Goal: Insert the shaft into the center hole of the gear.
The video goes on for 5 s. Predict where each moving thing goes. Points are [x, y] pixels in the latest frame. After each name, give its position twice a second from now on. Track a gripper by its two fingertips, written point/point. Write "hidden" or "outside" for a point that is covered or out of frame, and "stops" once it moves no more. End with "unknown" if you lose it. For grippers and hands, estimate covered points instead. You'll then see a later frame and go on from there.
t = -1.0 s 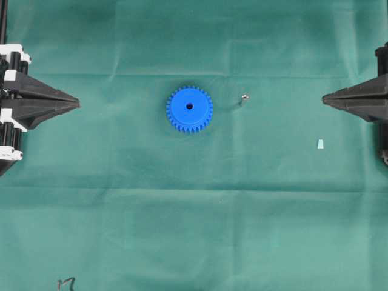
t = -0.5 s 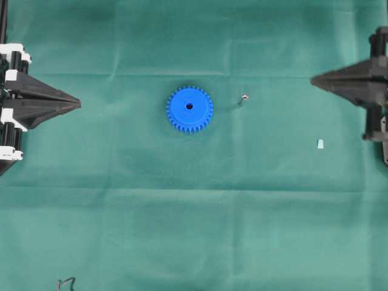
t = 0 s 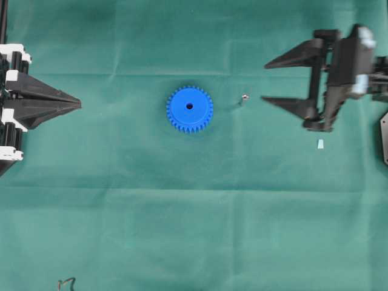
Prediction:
small metal shaft: [244, 99] [244, 99] [244, 99] [243, 98] [238, 94] [216, 92] [197, 96] [189, 101] [185, 102] [184, 100] [186, 98]
right gripper: [264, 67]/[261, 98] [246, 79]/[242, 108] [245, 84]/[241, 110] [238, 94]/[238, 101] [232, 89]/[232, 98] [211, 87]/[210, 95] [190, 91]/[190, 100] [182, 97]/[182, 105] [179, 97]/[178, 106] [178, 95]/[177, 104] [180, 93]/[179, 102]

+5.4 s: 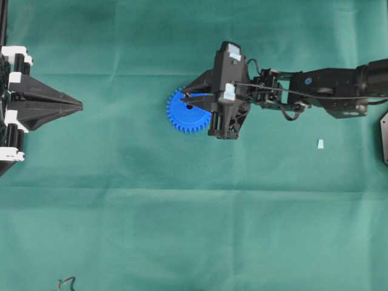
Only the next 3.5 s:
small metal shaft: [187, 96] [188, 101] [189, 104] stops
right gripper: [181, 92]/[181, 100] [182, 96]/[181, 105] [183, 98]/[182, 110] [185, 95]/[183, 117] [188, 92]/[184, 124] [226, 82]/[223, 118] [263, 73]/[261, 111] [293, 65]/[292, 107]

